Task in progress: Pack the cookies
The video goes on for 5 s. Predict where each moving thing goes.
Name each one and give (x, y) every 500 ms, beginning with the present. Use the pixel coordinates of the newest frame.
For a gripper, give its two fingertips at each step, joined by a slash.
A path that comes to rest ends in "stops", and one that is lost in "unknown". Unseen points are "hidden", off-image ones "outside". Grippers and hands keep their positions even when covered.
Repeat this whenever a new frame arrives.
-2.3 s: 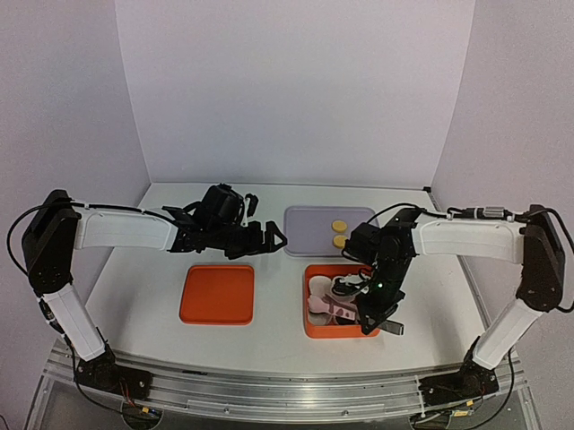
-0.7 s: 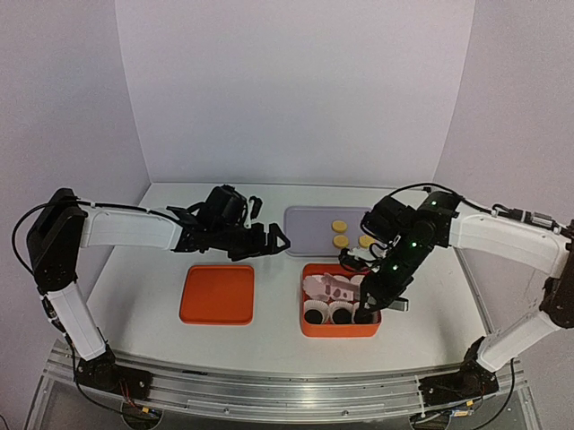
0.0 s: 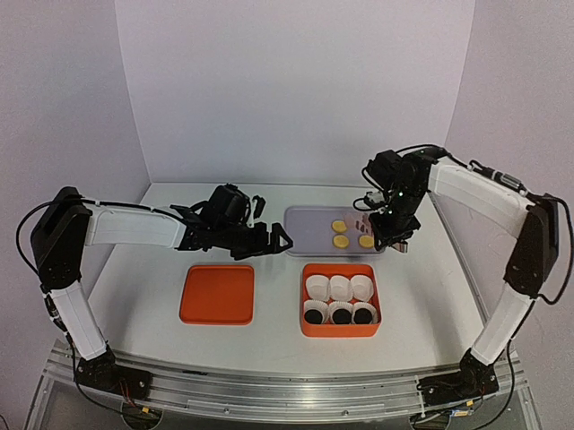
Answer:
pink-tipped metal tongs: (374, 232) (360, 239) (358, 243) (355, 245) (357, 244) (359, 236) (366, 236) (378, 253) (377, 282) (378, 288) (378, 290)
golden round cookie: (340, 241) (340, 241) (340, 241) (340, 241) (340, 240) (340, 231) (344, 230) (353, 248) (358, 281) (361, 286) (363, 289)
robot's right gripper: (377, 248)/(387, 244) (368, 253)/(378, 249) (364, 257)/(374, 252) (362, 258)/(371, 253) (365, 256)/(372, 253) (366, 254)/(371, 252) (376, 246)/(381, 244) (383, 277)/(388, 276) (384, 301)/(390, 299) (384, 304)/(390, 303) (385, 305)/(391, 304)

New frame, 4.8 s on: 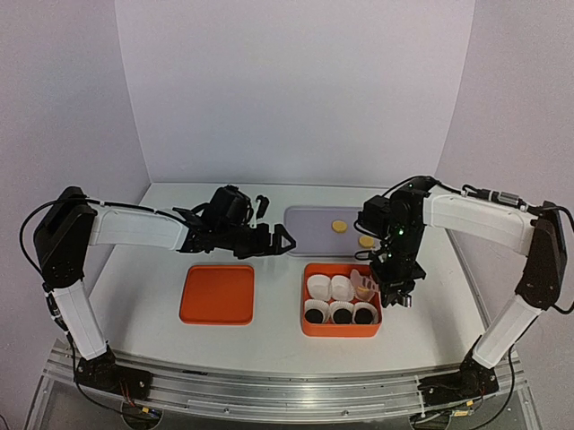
pink-tipped metal tongs: (378, 289) (378, 291) (378, 291) (377, 291) (377, 290) (377, 282) (381, 243) (376, 236) (375, 242) stops
robot's right gripper: (385, 305)/(390, 303) (385, 306)/(391, 305) (384, 307)/(390, 306) (382, 308)/(392, 305) (381, 307)/(395, 304) (381, 299)/(394, 297) (384, 256)/(396, 254) (380, 249)/(391, 247) (380, 255)/(391, 253) stops

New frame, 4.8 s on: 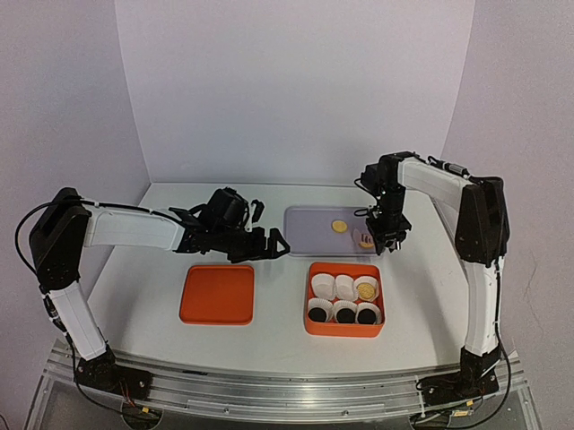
pink-tipped metal tongs: (374, 241) (375, 243) (376, 243) (377, 238) (378, 242) (370, 284) (370, 292) (368, 294) (367, 293) stops
golden round cookie: (366, 242) (365, 242) (366, 241) (363, 235) (358, 238) (347, 282) (347, 292) stops
robot's right gripper: (380, 253)/(390, 251) (381, 256)/(391, 254) (384, 256)/(389, 255) (385, 248)/(390, 247) (379, 259)/(384, 258) (379, 301)/(384, 300) (378, 309)/(383, 309) (376, 311)/(381, 310) (374, 309)/(379, 309) (372, 307)/(377, 307) (370, 307)/(375, 307)

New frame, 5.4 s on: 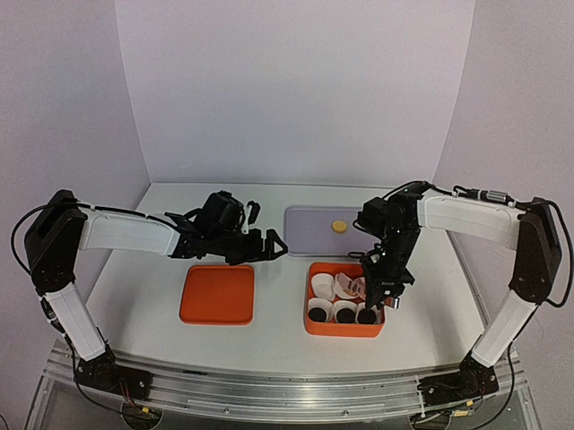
pink-tipped metal tongs: (364, 291) (364, 289) (367, 285) (357, 242) (352, 226) (352, 229) (353, 230) (355, 231) (359, 238) (361, 260) (354, 283)
golden round cookie: (339, 226) (339, 226) (339, 226) (339, 226) (339, 226) (339, 226) (339, 226) (340, 226) (340, 231) (332, 252) (321, 275)
robot's right gripper: (368, 307)/(377, 307) (367, 305)/(380, 306) (369, 300)/(380, 301) (362, 257)/(372, 257) (358, 238)/(369, 237) (359, 243)/(370, 240) (358, 245)/(368, 242) (363, 245)/(369, 243) (368, 244)/(374, 242) (372, 282)/(377, 280) (363, 300)/(368, 299)

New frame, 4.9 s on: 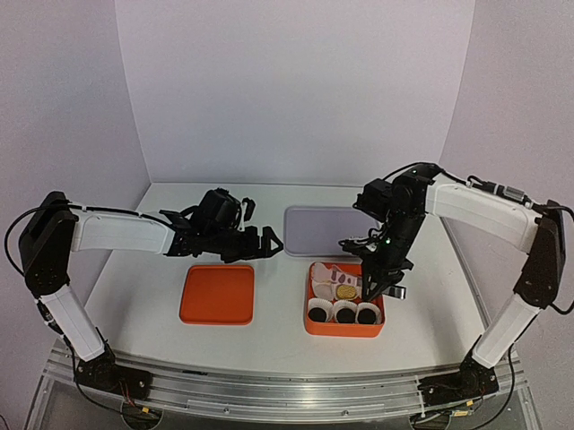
pink-tipped metal tongs: (355, 281) (351, 288) (351, 291) (350, 288) (349, 287) (348, 284) (356, 274) (399, 246) (406, 254) (407, 266) (407, 271)
golden round cookie: (322, 273) (320, 281) (322, 286) (323, 284) (324, 286) stops
robot's left gripper: (251, 252)/(281, 247) (252, 252)/(282, 246) (252, 252)/(282, 247) (251, 253)/(281, 248) (251, 253)/(281, 248) (251, 253)/(281, 248) (250, 253)/(280, 248) (200, 252)/(233, 240) (167, 292)/(196, 279) (177, 298)/(197, 291) (190, 293)/(192, 292)
robot's right gripper: (365, 299)/(370, 298) (361, 305)/(366, 304) (361, 307)/(366, 306) (359, 302)/(363, 301) (357, 302)/(363, 300) (354, 302)/(365, 299) (363, 283)/(373, 280) (404, 254)/(415, 255) (408, 275)/(420, 276) (401, 275)/(429, 278) (403, 249)/(432, 256)

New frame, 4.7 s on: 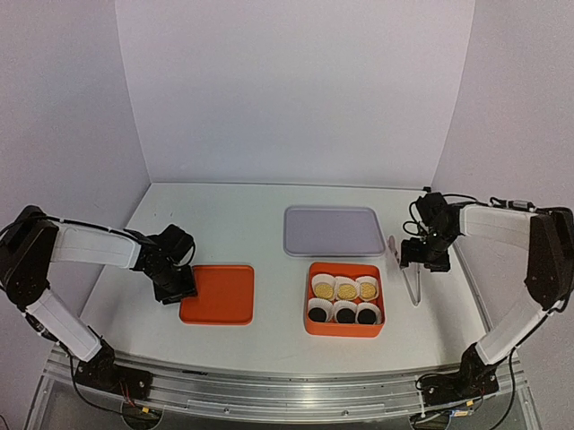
orange square lid: (218, 294) (228, 285) (246, 274) (263, 264) (262, 265) (268, 264) (303, 235) (336, 247) (354, 270) (356, 279) (356, 283)
robot's left gripper: (179, 299)/(196, 294) (193, 291)/(194, 291) (211, 255)/(212, 255) (224, 269)/(225, 269) (230, 270)/(231, 270) (227, 260)/(244, 249) (199, 147)/(231, 132) (234, 199)/(261, 189) (260, 237)/(285, 228) (276, 252)/(301, 245) (281, 251)/(305, 244)
robot's right gripper: (403, 265)/(431, 269) (401, 245)/(429, 251) (365, 240)/(382, 221) (328, 261)/(326, 220) (295, 266)/(287, 239) (290, 265)/(289, 262) (308, 233)/(309, 231) (366, 213)/(367, 214) (370, 254)/(370, 256) (370, 267)/(371, 268) (372, 271)/(372, 272)

